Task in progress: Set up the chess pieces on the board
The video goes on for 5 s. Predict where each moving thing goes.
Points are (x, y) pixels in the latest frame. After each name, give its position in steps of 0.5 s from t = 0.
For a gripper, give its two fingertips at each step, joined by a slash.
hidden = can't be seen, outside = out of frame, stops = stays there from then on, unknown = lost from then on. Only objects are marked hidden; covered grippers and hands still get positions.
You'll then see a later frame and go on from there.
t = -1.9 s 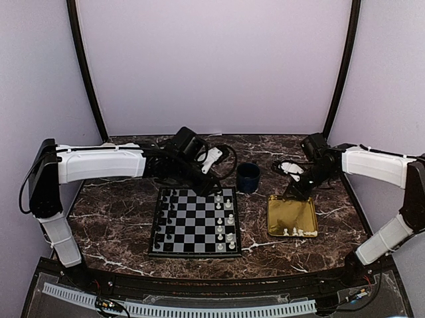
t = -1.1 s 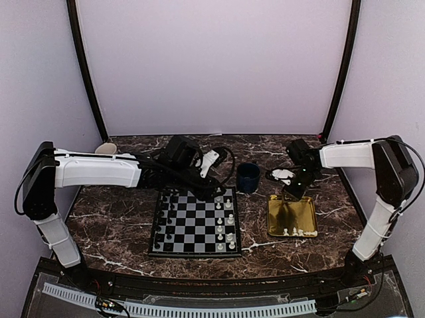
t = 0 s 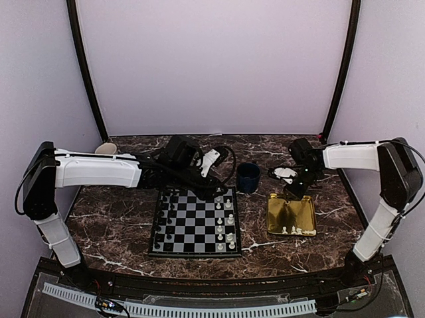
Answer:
robot's left gripper: (220, 186)/(227, 191) (219, 188)/(226, 194) (219, 190)/(226, 195) (220, 192)/(227, 197) stops
robot's right gripper: (286, 199)/(289, 194) (284, 200)/(288, 196) (283, 202)/(287, 197) (280, 201)/(284, 197) (282, 201)/(284, 198) (282, 198)/(285, 194) (280, 193)/(284, 189) (279, 193)/(284, 190) (277, 197)/(282, 193) (278, 190)/(284, 185) (277, 198)/(282, 193)

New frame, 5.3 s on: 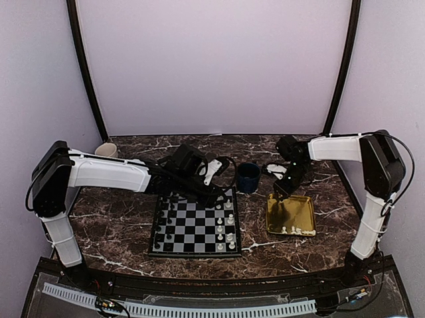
white pawn: (280, 201) (279, 201) hidden hidden (260, 187) (246, 191) (238, 189) (238, 189) hidden (226, 189) hidden
robot's left gripper: (220, 195)/(227, 200) (220, 196)/(227, 201) (220, 198)/(227, 203) (220, 198)/(227, 203) (224, 195)/(231, 199) (230, 189)/(235, 188) (236, 187)/(240, 184) (237, 188)/(239, 186) (237, 189)/(238, 188) (221, 184)/(223, 185) (217, 200)/(219, 202)
robot's right gripper: (277, 199)/(282, 195) (277, 199)/(282, 195) (281, 203)/(285, 199) (281, 202)/(284, 199) (273, 191)/(275, 188) (250, 195)/(250, 192) (240, 194)/(240, 190) (239, 192)/(240, 188) (239, 193)/(240, 186) (265, 200)/(267, 191) (265, 200)/(267, 191)

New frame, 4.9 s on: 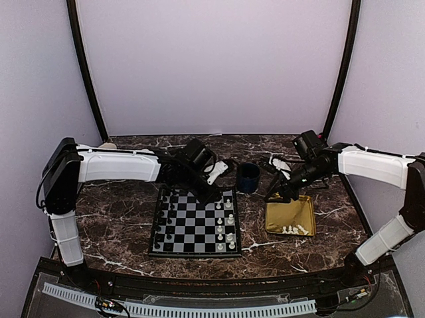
tall white chess piece: (303, 229) (303, 229) (303, 229) (303, 229) (303, 229) (303, 229) (303, 229) (303, 229) (274, 194) (222, 190) (197, 200)
robot's left gripper: (217, 196)/(219, 199) (219, 208)/(220, 211) (219, 209)/(221, 212) (219, 208)/(223, 213) (220, 192)/(225, 198) (218, 191)/(224, 198) (219, 191)/(225, 197) (220, 193)/(226, 199) (216, 191)/(222, 197) (189, 158)/(199, 163) (174, 155)/(185, 159)
robot's right gripper: (265, 200)/(267, 191) (265, 202)/(267, 193) (265, 202)/(267, 194) (266, 203)/(268, 195) (287, 212)/(291, 204) (300, 228)/(304, 220) (305, 233)/(307, 228) (305, 231)/(307, 228) (277, 199)/(279, 195) (221, 196)/(222, 191) (197, 204)/(198, 199)

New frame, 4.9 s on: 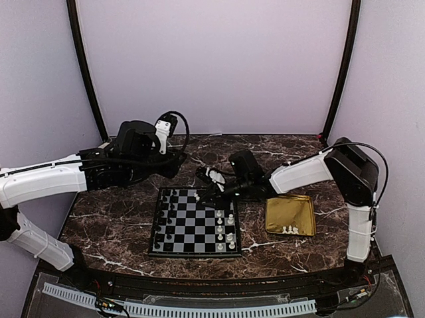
tall white chess piece: (198, 198) (194, 207) (196, 207) (199, 206) (197, 208) (195, 213) (192, 213) hidden hidden (205, 197) (212, 194)
robot's left gripper: (175, 153)/(186, 156) (174, 164)/(185, 167) (185, 196)/(194, 197) (194, 199)/(204, 199) (193, 204)/(205, 205) (190, 209)/(202, 210) (192, 211)/(199, 212) (188, 214)/(195, 216) (188, 215)/(193, 216) (203, 200)/(207, 203) (209, 199)/(214, 202)
robot's right gripper: (198, 204)/(199, 200) (200, 196)/(203, 188) (241, 170)/(244, 163) (252, 171)/(255, 165) (252, 174)/(255, 168) (251, 177)/(254, 171) (251, 178)/(253, 172) (250, 177)/(253, 171) (246, 161)/(248, 156) (228, 179)/(230, 179) (213, 193)/(214, 193)

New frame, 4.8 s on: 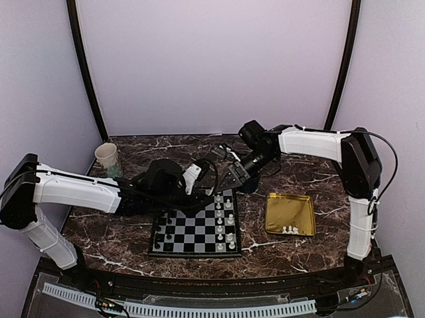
tall white chess piece: (211, 193) (214, 195) (219, 197) (230, 200) (230, 205) (229, 211) stops
robot's left gripper: (207, 197)/(212, 200) (210, 199)/(214, 202) (194, 183)/(209, 193) (178, 146)/(193, 152) (169, 149)/(183, 154) (170, 150)/(183, 154) (171, 150)/(184, 154) (171, 150)/(184, 154) (171, 151)/(184, 156) stops
robot's right gripper: (216, 190)/(218, 190) (212, 193)/(213, 193) (222, 185)/(223, 184) (232, 197)/(233, 193) (230, 205)/(231, 201) (228, 211)/(228, 207) (228, 213)/(228, 208) (229, 208)/(230, 201) (278, 205)/(281, 198) (288, 230)/(290, 225) (283, 232)/(286, 227)

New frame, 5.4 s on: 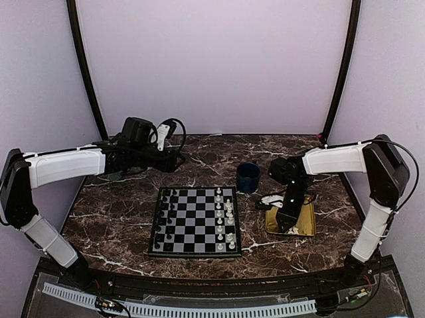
small white chess piece: (284, 230) (282, 228) (280, 225) (282, 224) (258, 202) (231, 183) (223, 181) (216, 187) (207, 194) (202, 203) (202, 204)
robot's left gripper: (172, 156)/(184, 160) (173, 158)/(186, 163) (174, 159)/(187, 163) (175, 160)/(187, 165) (175, 161)/(187, 165) (173, 159)/(186, 163) (172, 158)/(184, 162) (172, 158)/(184, 162) (171, 157)/(183, 161) (173, 165)/(185, 169) (194, 176)/(203, 182)
robot's right gripper: (282, 232)/(284, 226) (280, 230)/(282, 223) (279, 228)/(282, 222) (281, 225)/(282, 222) (259, 205)/(260, 203) (223, 175)/(224, 173) (218, 177)/(220, 175) (221, 182)/(222, 180) (203, 191)/(204, 189) (201, 193)/(202, 190) (240, 154)/(242, 150)

